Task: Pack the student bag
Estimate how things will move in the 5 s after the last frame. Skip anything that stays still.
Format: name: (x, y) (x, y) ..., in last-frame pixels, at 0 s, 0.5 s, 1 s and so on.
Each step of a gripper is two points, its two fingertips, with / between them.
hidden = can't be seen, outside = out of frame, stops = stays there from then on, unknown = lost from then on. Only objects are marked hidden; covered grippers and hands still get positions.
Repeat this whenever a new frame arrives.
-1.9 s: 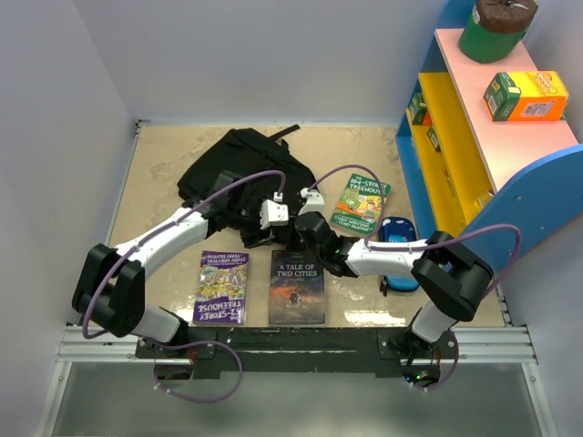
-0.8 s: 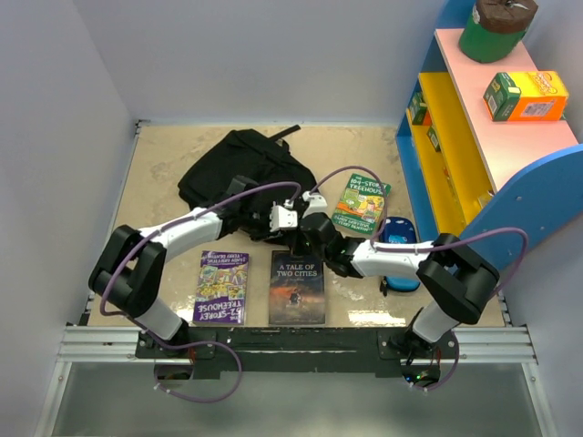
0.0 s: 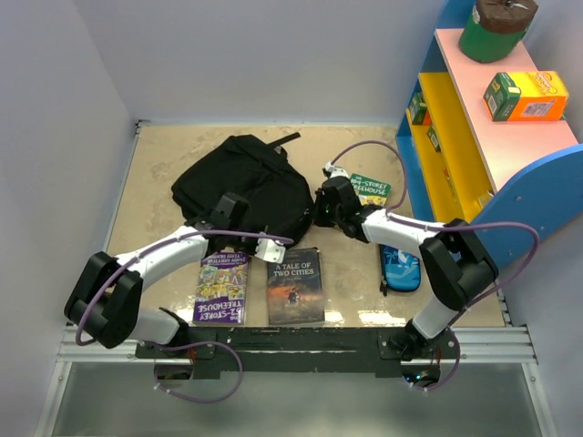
black backpack: (243, 190) (236, 191) (248, 188) (249, 188) (249, 185) (249, 172) (253, 179) (258, 178) stops
robot's left gripper: (262, 240)/(262, 242) (251, 237)/(250, 239) (263, 207)/(263, 232) (294, 206)/(306, 230) (300, 207)/(303, 214) (271, 210)/(271, 210) (257, 232)/(257, 232) (255, 199)/(251, 227) (239, 199)/(238, 224) (243, 210)/(242, 216) (245, 204)/(245, 204)
robot's right gripper: (312, 216)/(312, 216) (311, 189)/(311, 189) (316, 182)/(316, 182) (316, 187)/(316, 187) (315, 185)/(315, 185) (309, 182)/(309, 182) (305, 183)/(305, 183) (313, 173)/(329, 174) (289, 189)/(301, 188) (277, 209)/(282, 209) (279, 239)/(280, 238)

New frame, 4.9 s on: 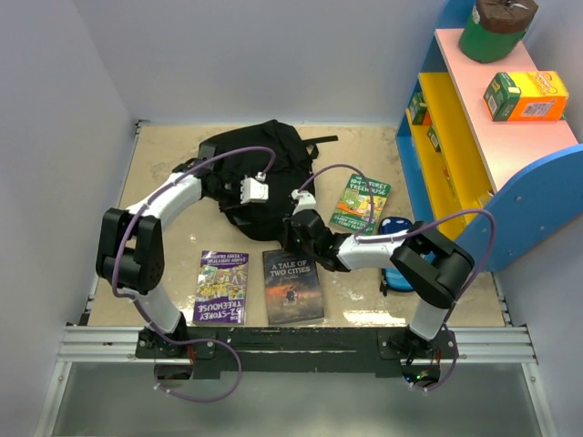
black backpack: (259, 178) (261, 182) (260, 183) (256, 185) (258, 186) (258, 186) (258, 186) (250, 185) (239, 183) stops
green Treehouse book: (361, 204) (361, 204) (361, 204) (361, 204) (361, 204) (360, 204) (357, 202) (337, 201) (314, 201) (307, 197) (308, 190)
robot's left gripper: (245, 205)/(245, 205) (245, 195)/(245, 195) (245, 172)/(245, 172) (231, 162)/(231, 162) (232, 169)/(232, 169) (233, 171)/(233, 171) (233, 172)/(233, 172) (233, 178)/(233, 178) (232, 179)/(232, 179) (231, 178)/(231, 178) (227, 176)/(227, 176)
robot's right gripper: (278, 237)/(279, 237) (292, 241)/(293, 241) (282, 216)/(282, 216) (283, 225)/(293, 226) (350, 182)/(372, 194) (363, 194)/(386, 206) (366, 197)/(379, 204) (339, 192)/(357, 202) (335, 193)/(335, 193) (327, 195)/(328, 195) (324, 177)/(324, 177)

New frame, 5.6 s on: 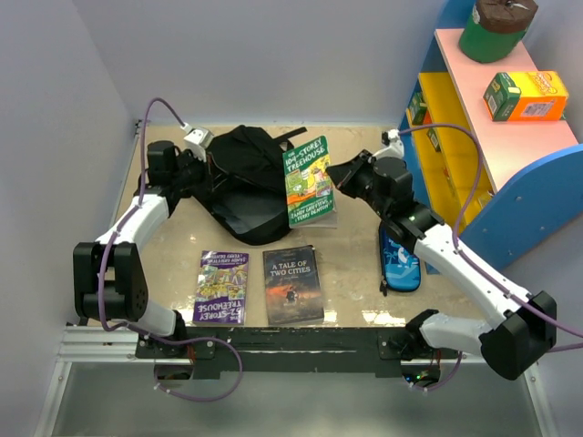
black backpack: (244, 184) (243, 185) (241, 188) (234, 194) (220, 204) (220, 204) (223, 205) stops
green Treehouse book: (309, 182) (298, 215) (286, 215) (269, 208) (256, 208) (256, 208) (259, 208) (262, 209) (262, 212) (254, 216) (243, 216)
robot's left gripper: (227, 174)/(227, 174) (230, 161)/(230, 161) (240, 171)/(240, 171) (243, 191)/(243, 191) (243, 204)/(243, 204) (243, 201)/(243, 201) (248, 202)/(248, 202) (255, 205)/(255, 205) stops
robot's right gripper: (329, 170)/(329, 170) (313, 201)/(313, 202) (300, 203)/(300, 203) (280, 180)/(280, 180) (259, 180)/(278, 188) (272, 197)/(291, 200) (278, 199)/(292, 201) (271, 197)/(289, 194) (267, 202)/(282, 199) (262, 208)/(263, 208) (245, 195)/(247, 196)

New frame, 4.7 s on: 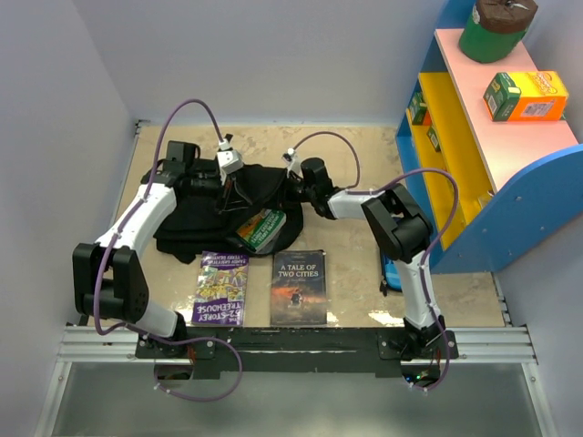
black backpack: (227, 207) (223, 207) (237, 202) (240, 200) (237, 201) (237, 201) (237, 201) (237, 201) (253, 195) (265, 190) (268, 189)
green Treehouse book: (251, 218) (235, 214) (252, 202) (256, 200) (252, 203) (252, 203) (252, 203) (252, 203) (267, 200) (278, 198) (278, 198)
robot's left gripper: (252, 204)/(252, 204) (252, 209)/(252, 209) (253, 202)/(253, 202) (253, 204)/(253, 204) (247, 208)/(247, 208) (246, 210)/(246, 210) (244, 212)/(244, 212) (244, 212)/(244, 212) (245, 196)/(245, 196) (244, 184)/(244, 184) (260, 188)/(267, 218)
robot's right gripper: (259, 205)/(261, 205) (244, 196)/(246, 196) (286, 183)/(289, 184) (264, 200)/(274, 202) (267, 176)/(291, 175) (281, 180)/(306, 168) (275, 179)/(292, 157) (267, 165)/(271, 156) (287, 155)/(287, 155) (298, 161)/(298, 161) (289, 159)/(289, 159)

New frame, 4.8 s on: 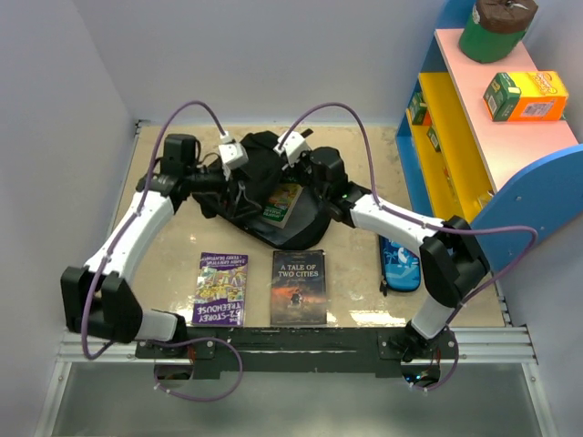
A Tale of Two Cities book: (299, 288) (299, 288) (299, 288) (299, 288) (299, 288) (293, 288) (282, 288) (286, 288) (307, 288) stops
robot's left gripper: (251, 179)/(260, 206) (255, 190)/(269, 215) (255, 181)/(273, 202) (262, 177)/(263, 178) (264, 175)/(265, 176) (266, 177)/(266, 177) (264, 177)/(264, 178) (263, 178)/(264, 179) (264, 180)/(265, 180) stops
robot's right gripper: (292, 159)/(292, 159) (283, 161)/(283, 161) (278, 164)/(278, 164) (283, 170)/(284, 170) (303, 197)/(331, 191) (312, 260)/(336, 261) (299, 269)/(314, 269) (296, 265)/(296, 265) (307, 217)/(307, 217) (300, 234)/(326, 224) (309, 271)/(336, 265)

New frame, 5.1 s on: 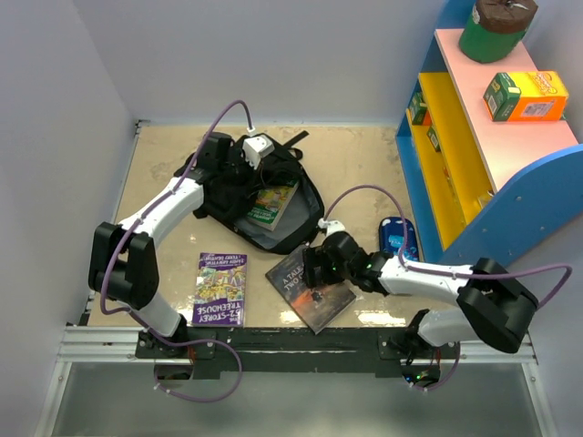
A Tale of Two Cities book: (311, 288) (271, 289) (293, 283) (316, 282) (319, 284) (320, 284) (312, 290) (306, 292) (302, 296) (299, 266) (297, 248)
purple Treehouse book: (220, 290) (208, 285) stops
robot's right gripper: (304, 278)/(330, 271) (288, 272)/(288, 272) (290, 266)/(291, 266) (307, 204)/(307, 204) (292, 204)/(321, 201) (311, 256)/(338, 252) (308, 272)/(329, 267) (304, 271)/(319, 268) (304, 277)/(304, 277) (292, 250)/(292, 250) (294, 212)/(294, 212)

